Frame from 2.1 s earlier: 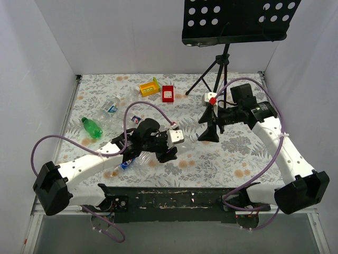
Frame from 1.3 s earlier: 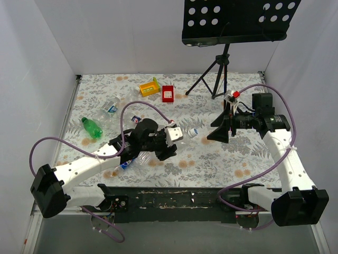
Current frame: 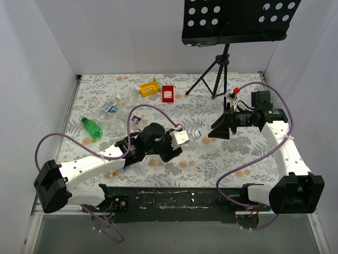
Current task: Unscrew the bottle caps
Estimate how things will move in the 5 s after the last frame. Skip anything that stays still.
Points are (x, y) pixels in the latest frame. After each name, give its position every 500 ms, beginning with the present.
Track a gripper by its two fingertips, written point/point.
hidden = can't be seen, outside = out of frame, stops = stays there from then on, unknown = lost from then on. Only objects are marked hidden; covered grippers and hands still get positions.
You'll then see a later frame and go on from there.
robot's left gripper: (176, 145)/(179, 154) (178, 145)/(181, 154) (178, 145)/(182, 154) (179, 146)/(182, 155) (178, 152)/(180, 161) (175, 149)/(178, 158) (173, 148)/(176, 156) (173, 146)/(175, 154) stops
robot's right gripper: (208, 134)/(211, 126) (207, 135)/(209, 128) (198, 137)/(200, 133) (199, 138)/(199, 135) (199, 144)/(197, 138) (199, 145)/(199, 129) (204, 142)/(205, 126) (205, 141)/(207, 127) (205, 139)/(207, 126) stops

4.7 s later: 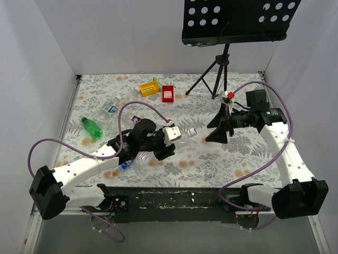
white and blue bottle cap: (192, 132) (193, 134) (194, 135) (197, 136) (198, 135) (197, 137) (196, 139) (192, 135) (189, 132) (192, 134) (195, 136)
robot's left gripper: (172, 144)/(175, 153) (172, 145)/(175, 153) (173, 146)/(176, 155) (175, 145)/(178, 154) (176, 145)/(179, 154) (177, 149)/(180, 158) (175, 153)/(177, 161) (172, 147)/(174, 155) (169, 143)/(172, 152) (172, 145)/(175, 154) (174, 145)/(177, 154)
robot's right gripper: (205, 138)/(207, 126) (205, 137)/(206, 126) (203, 134)/(206, 126) (197, 138)/(200, 133) (197, 136)/(198, 135) (197, 142)/(197, 138) (196, 144)/(194, 138) (198, 142)/(198, 127) (204, 140)/(205, 126) (204, 131)/(207, 125) (203, 132)/(206, 127)

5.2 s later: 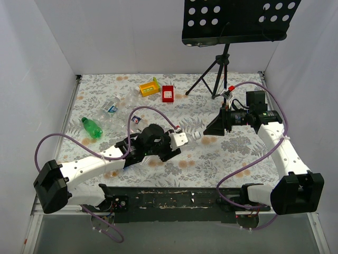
robot's left gripper: (174, 144)/(177, 153) (176, 144)/(179, 153) (177, 144)/(180, 153) (177, 144)/(180, 153) (177, 151)/(179, 160) (176, 152)/(178, 160) (175, 150)/(177, 159) (173, 145)/(176, 154) stops
robot's right gripper: (203, 132)/(206, 127) (203, 132)/(206, 127) (199, 135)/(202, 131) (199, 136)/(200, 134) (197, 142)/(196, 137) (196, 142)/(195, 137) (199, 140)/(199, 123) (209, 137)/(213, 121) (208, 135)/(212, 123) (207, 135)/(210, 125) (207, 135)/(210, 126)

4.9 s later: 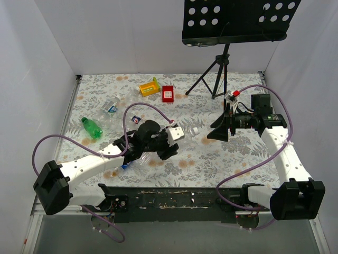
clear plastic bottle: (181, 141) (181, 142) (181, 142) (183, 141) (185, 140) (188, 139) (187, 140) (184, 142) (181, 144) (178, 145) (177, 145)
robot's left gripper: (174, 144)/(177, 153) (174, 144)/(178, 153) (174, 144)/(178, 153) (175, 144)/(178, 153) (178, 143)/(181, 151) (180, 142)/(184, 150) (180, 141)/(184, 149) (174, 145)/(178, 153) (171, 146)/(175, 155) (170, 148)/(173, 157) (169, 148)/(173, 157)
robot's right gripper: (207, 135)/(210, 126) (207, 136)/(210, 127) (207, 136)/(210, 128) (206, 135)/(210, 127) (204, 133)/(209, 127) (200, 129)/(204, 127) (201, 129)/(202, 128) (205, 128)/(207, 126) (228, 125)/(232, 123) (243, 131)/(248, 130) (242, 129)/(246, 128)

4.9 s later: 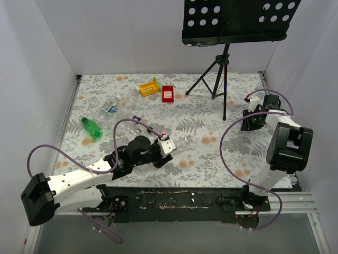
clear plastic bottle: (177, 146) (177, 145) (177, 145) (177, 144) (177, 144) (178, 144) (180, 144) (182, 144) (184, 143) (186, 142) (186, 141)
robot's left gripper: (169, 148)/(173, 157) (170, 148)/(173, 157) (170, 148)/(173, 156) (170, 148)/(174, 156) (170, 148)/(175, 157) (172, 148)/(176, 157) (174, 148)/(178, 157) (176, 148)/(180, 157) (179, 149)/(183, 157) (182, 148)/(186, 156) (184, 146)/(188, 155)
robot's right gripper: (242, 129)/(246, 128) (242, 124)/(246, 124) (237, 121)/(243, 120) (236, 123)/(246, 121) (237, 127)/(248, 123) (230, 131)/(238, 122) (212, 140)/(216, 128) (206, 153)/(204, 136) (203, 156)/(198, 137) (199, 157)/(193, 139) (198, 153)/(191, 136)

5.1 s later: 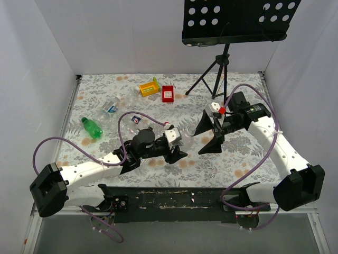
clear plastic bottle: (185, 141) (186, 142) (186, 142) (186, 142) (188, 142) (193, 142) (202, 139) (215, 135) (229, 131) (249, 124) (261, 120)
robot's left gripper: (184, 146)/(188, 154) (186, 147)/(189, 156) (187, 148)/(190, 157) (186, 149)/(190, 157) (184, 142)/(192, 158) (181, 138)/(190, 156) (171, 134)/(182, 153) (162, 133)/(173, 152) (154, 136)/(167, 153) stops
robot's right gripper: (197, 152)/(191, 135) (195, 143)/(190, 128) (193, 140)/(189, 128) (191, 136)/(190, 132) (194, 137)/(193, 132) (201, 135)/(201, 130) (212, 129)/(213, 125) (226, 124)/(228, 120) (240, 120)/(243, 117) (260, 115)/(265, 113) (274, 106)/(278, 104)

